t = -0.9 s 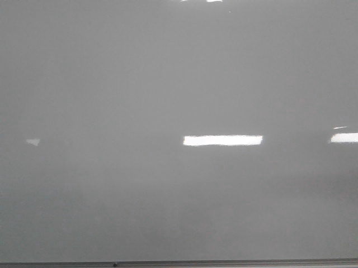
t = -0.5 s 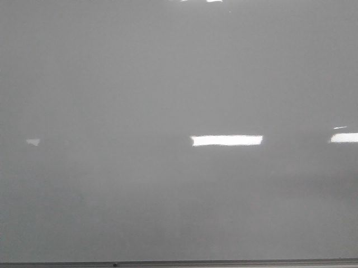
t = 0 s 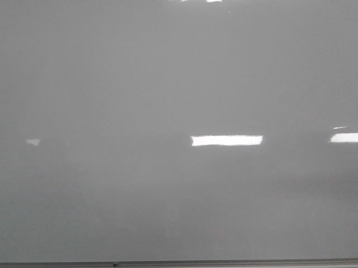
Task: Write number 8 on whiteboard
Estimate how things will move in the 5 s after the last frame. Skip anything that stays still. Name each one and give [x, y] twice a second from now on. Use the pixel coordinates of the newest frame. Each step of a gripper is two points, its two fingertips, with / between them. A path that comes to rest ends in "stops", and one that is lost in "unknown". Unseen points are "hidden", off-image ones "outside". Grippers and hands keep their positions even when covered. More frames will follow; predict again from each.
robot's left gripper: outside outside outside outside outside outside outside outside outside outside [78, 71]/[80, 78]

